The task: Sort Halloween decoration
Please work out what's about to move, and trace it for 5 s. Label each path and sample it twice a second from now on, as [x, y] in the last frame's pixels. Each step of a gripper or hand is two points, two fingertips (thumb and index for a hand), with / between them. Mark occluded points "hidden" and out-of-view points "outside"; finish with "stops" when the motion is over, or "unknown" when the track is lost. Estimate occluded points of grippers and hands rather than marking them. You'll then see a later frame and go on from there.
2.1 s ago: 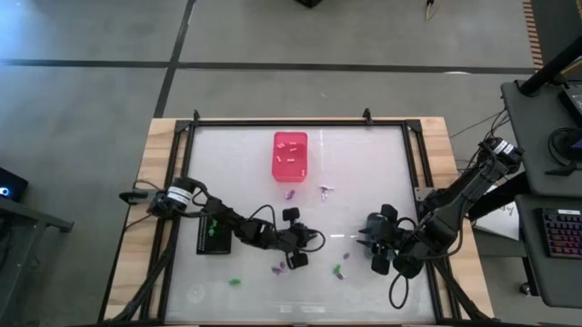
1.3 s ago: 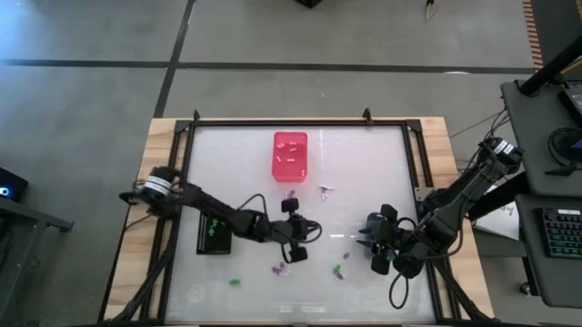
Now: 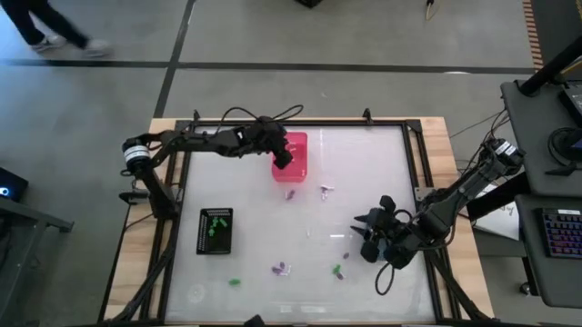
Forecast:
hand on the left: outside outside outside outside outside outside outside [389, 0]/[396, 4] [388, 1]/[395, 9] [386, 2]/[393, 15] [386, 2]/[393, 16]
hand on the right: outside outside outside outside outside outside outside [462, 4]/[457, 10] [461, 11]/[456, 18] [462, 16]/[456, 25] [463, 16]/[457, 25]
robot's left gripper: [286, 141]/[287, 142] [291, 146]/[293, 149] [291, 179]/[292, 183] [282, 215]/[283, 220] [279, 226]/[279, 231] stops
robot's right gripper: [351, 226]/[354, 219] [346, 229]/[348, 223] [341, 247]/[343, 243] [340, 252]/[341, 247] [340, 261]/[338, 255] [342, 265]/[339, 260] [342, 266]/[337, 259] [341, 266]/[336, 259] [340, 268]/[336, 261] [335, 269]/[332, 265] [333, 266]/[331, 264]

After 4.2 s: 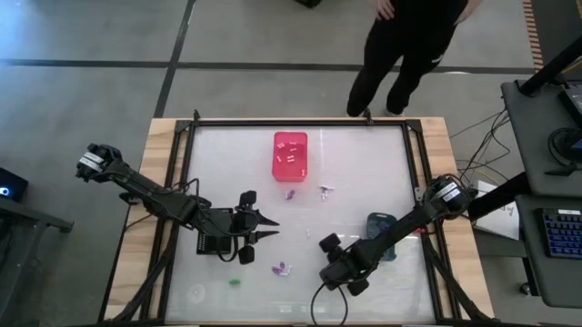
green decoration: hidden hidden hidden hidden hidden [224, 217] [222, 220] [219, 232] [218, 241] stops
hand on the left: [387, 1]/[394, 12] [385, 3]/[392, 16] [386, 2]/[394, 15] [388, 2]/[395, 14] [389, 2]/[396, 14] [391, 2]/[397, 14] [391, 2]/[397, 14] [391, 2]/[397, 15] [391, 2]/[398, 15] [387, 7]/[392, 18] [361, 32]/[362, 43]
robot's left gripper: [279, 226]/[279, 231] [279, 226]/[279, 231] [279, 226]/[279, 231] [268, 229]/[268, 235] [256, 229]/[256, 235] [243, 215]/[244, 221] [232, 213]/[233, 219] [232, 213]/[234, 219] [232, 212]/[234, 218] [238, 214]/[240, 220] [267, 224]/[268, 229]
robot's right gripper: [337, 269]/[333, 263] [333, 268]/[331, 265] [330, 263]/[330, 263] [306, 248]/[306, 247] [260, 220]/[260, 220] [235, 214]/[235, 214] [222, 215]/[222, 215] [224, 222]/[224, 213] [258, 224]/[258, 216] [299, 217]/[299, 210] [337, 220]/[337, 214]

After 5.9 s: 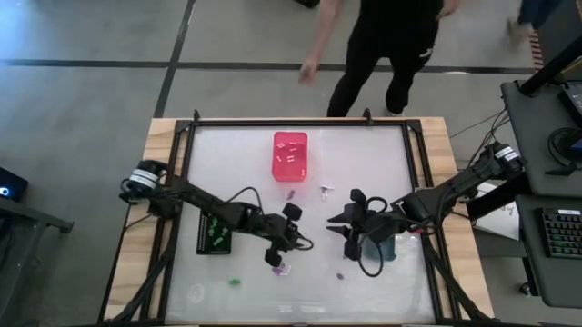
small white bone: [307, 233] [307, 233] [307, 233] [307, 233] [307, 231] [306, 228] hidden hidden hidden [291, 163] [291, 163]
hand on the left: [314, 78]/[308, 86] [305, 111]/[300, 116] [387, 48]/[384, 58] [436, 11]/[435, 23] outside outside outside outside [454, 10]/[446, 17] [448, 9]/[441, 16] outside
hand on the right: [442, 10]/[437, 18] [423, 11]/[425, 19] outside outside outside outside outside outside outside [529, 32]/[530, 39] outside
robot's left gripper: [305, 239]/[304, 243] [309, 231]/[306, 238] [310, 229]/[307, 235] [309, 229]/[307, 233] [307, 230]/[307, 230] [301, 223]/[301, 223] [287, 180]/[287, 180] [282, 142]/[283, 142] [284, 139]/[285, 143] [287, 167]/[288, 172] [289, 202]/[289, 208]
robot's right gripper: [327, 227]/[328, 222] [325, 230]/[326, 225] [325, 230]/[325, 225] [325, 231]/[325, 226] [325, 231]/[325, 226] [325, 223]/[326, 218] [325, 223]/[326, 219] [326, 223]/[327, 219] [326, 223]/[327, 219] [326, 216]/[327, 212] [323, 213]/[324, 210]

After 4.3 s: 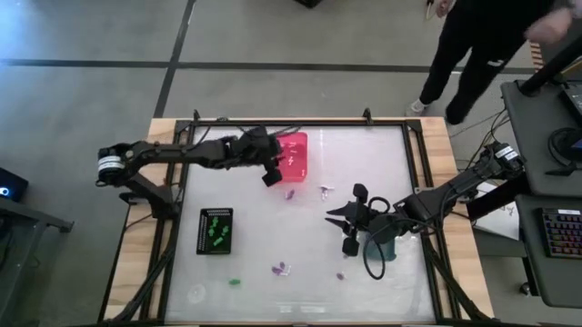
robot's left gripper: [283, 152]/[285, 157] [289, 189]/[289, 194] [287, 213]/[287, 219] [268, 211]/[268, 217] [257, 205]/[257, 211] stops
robot's right gripper: [326, 218]/[327, 214] [324, 210]/[325, 207] [323, 217]/[324, 213] [323, 224]/[324, 221] [343, 237]/[343, 233] [350, 253]/[349, 248] [349, 257]/[349, 249] [347, 256]/[347, 253] [348, 255]/[348, 255] [342, 256]/[342, 256] [350, 242]/[350, 242]

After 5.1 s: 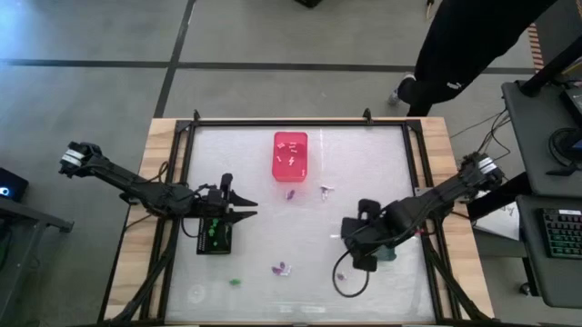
robot's left gripper: [258, 206]/[258, 212] [258, 206]/[258, 212] [258, 206]/[258, 212] [258, 206]/[258, 212] [258, 206]/[258, 212] [272, 213]/[272, 219] [288, 212]/[289, 217] [289, 204]/[290, 209] [284, 197]/[287, 204] [288, 194]/[290, 201] [290, 195]/[292, 202]
robot's right gripper: [355, 237]/[355, 237] [380, 224]/[380, 224] [388, 225]/[388, 225] [386, 226]/[387, 224] [379, 226]/[381, 222] [358, 215]/[360, 210] [339, 212]/[340, 207] stops

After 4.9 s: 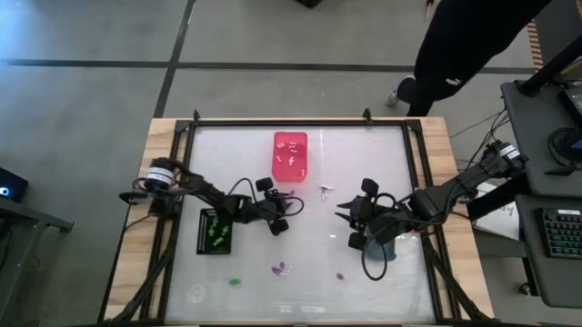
purple decoration: [288, 196] [288, 196] [291, 202] [296, 208] [300, 213] stops
robot's left gripper: [289, 195]/[291, 202] [290, 197]/[291, 201] [291, 202]/[291, 202] [296, 211]/[296, 211] [298, 213]/[298, 213] stops
robot's right gripper: [336, 212]/[338, 207] [336, 212]/[338, 207] [336, 212]/[338, 207] [332, 215]/[333, 211] [327, 218]/[327, 213] [315, 221]/[316, 216] [306, 223]/[308, 212] [303, 220]/[305, 209] [301, 216]/[302, 211] stops

